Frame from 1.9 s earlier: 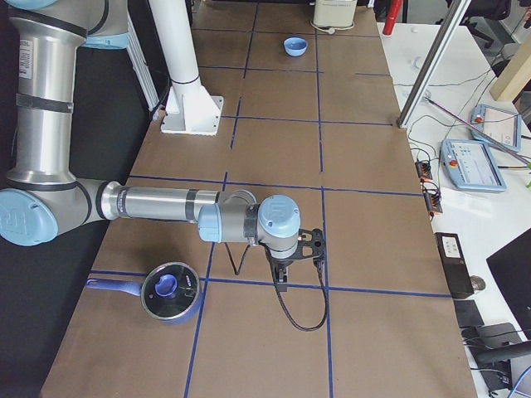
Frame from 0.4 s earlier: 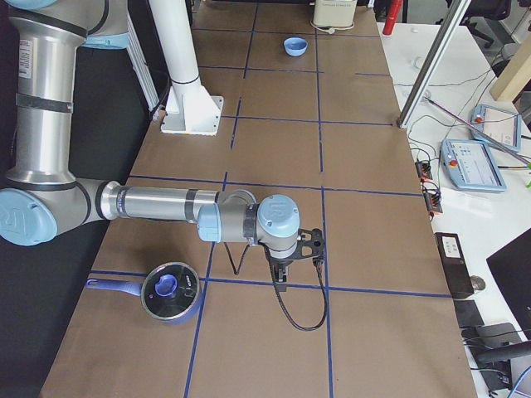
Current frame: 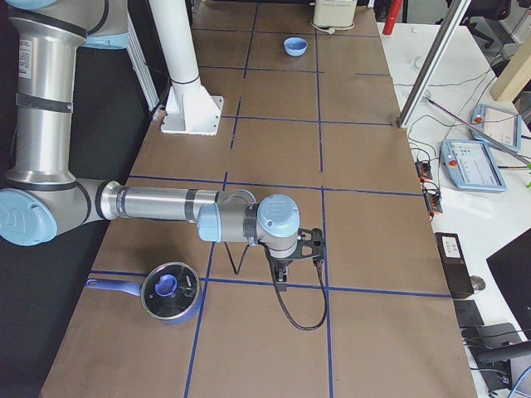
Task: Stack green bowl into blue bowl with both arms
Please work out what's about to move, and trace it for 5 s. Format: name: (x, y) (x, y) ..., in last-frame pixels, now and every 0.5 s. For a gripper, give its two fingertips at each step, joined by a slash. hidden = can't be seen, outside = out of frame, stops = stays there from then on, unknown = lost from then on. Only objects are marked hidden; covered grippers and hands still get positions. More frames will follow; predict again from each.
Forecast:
blue bowl: (295, 46) (295, 46) (295, 46) (295, 46) (295, 46) (297, 51) (300, 62) (303, 74) (302, 86) (297, 99) (293, 110)
robot's left gripper: outside/(294, 1) (293, 9)/(296, 14) (291, 28)/(294, 33) (291, 38)/(293, 43) (292, 42)/(294, 46) (292, 43)/(292, 43) (295, 33)/(295, 33) (298, 60)/(298, 60) (297, 85)/(298, 86) (289, 100)/(290, 101) (286, 104)/(286, 105)
robot's right gripper: (281, 254)/(282, 284) (281, 254)/(282, 284) (282, 253)/(282, 283) (282, 253)/(282, 284) (281, 253)/(282, 284) (282, 253)/(282, 283) (284, 249)/(285, 279) (287, 230)/(287, 260) (294, 214)/(292, 240) (293, 209)/(289, 234) (292, 208)/(288, 233)

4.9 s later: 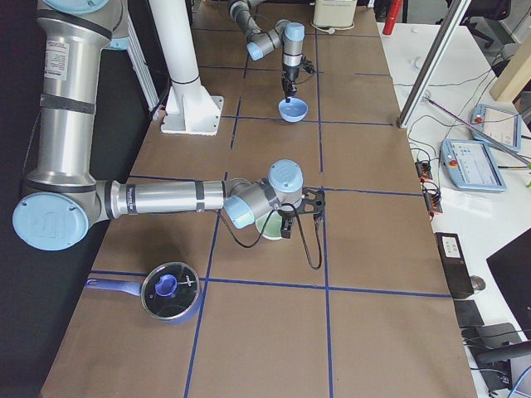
green bowl: (272, 225) (272, 225) (272, 225) (272, 225) (278, 211) (285, 195) (292, 179) (291, 147) (289, 114) (289, 94) (291, 97)
robot's left gripper: (286, 104)/(287, 104) (287, 93)/(293, 99) (299, 64)/(308, 69) (302, 57)/(312, 61) (303, 53)/(313, 57) (304, 52)/(312, 56) (305, 37)/(309, 43) (307, 24)/(307, 32) (305, 22)/(305, 30) (303, 18)/(302, 26) (301, 10)/(299, 18)
robot's right gripper: (292, 208)/(288, 233) (291, 209)/(288, 234) (287, 221)/(284, 245) (281, 227)/(277, 251) (281, 230)/(277, 245) (280, 227)/(280, 228) (287, 199)/(287, 200) (295, 157)/(294, 158) (291, 115)/(291, 116) (288, 103)/(287, 104) (290, 108)/(289, 108)

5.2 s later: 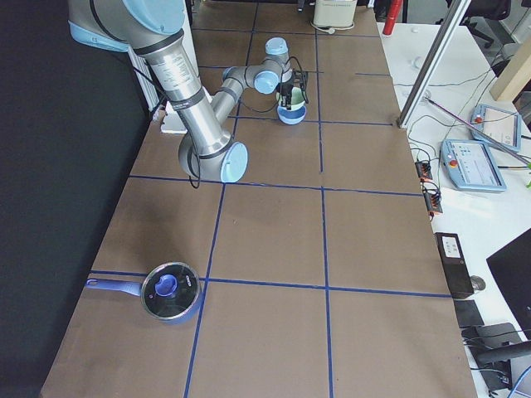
green bowl: (291, 99) (291, 103) (291, 107) stops
robot's left gripper: (301, 10)/(299, 18) (300, 10)/(298, 18) (300, 10)/(298, 18) (300, 10)/(298, 18) (300, 11)/(299, 19) (300, 11)/(299, 19) (302, 8)/(301, 16) (299, 6)/(299, 13) outside/(297, 6) stops
robot's right gripper: (289, 109)/(289, 110) (290, 111)/(290, 112) (290, 111)/(290, 112) (292, 106)/(289, 116) (295, 102)/(292, 117) (302, 110)/(302, 125) (309, 149)/(313, 166) (308, 194)/(312, 218) (306, 220)/(309, 246) (297, 243)/(300, 271) (286, 253)/(286, 282)

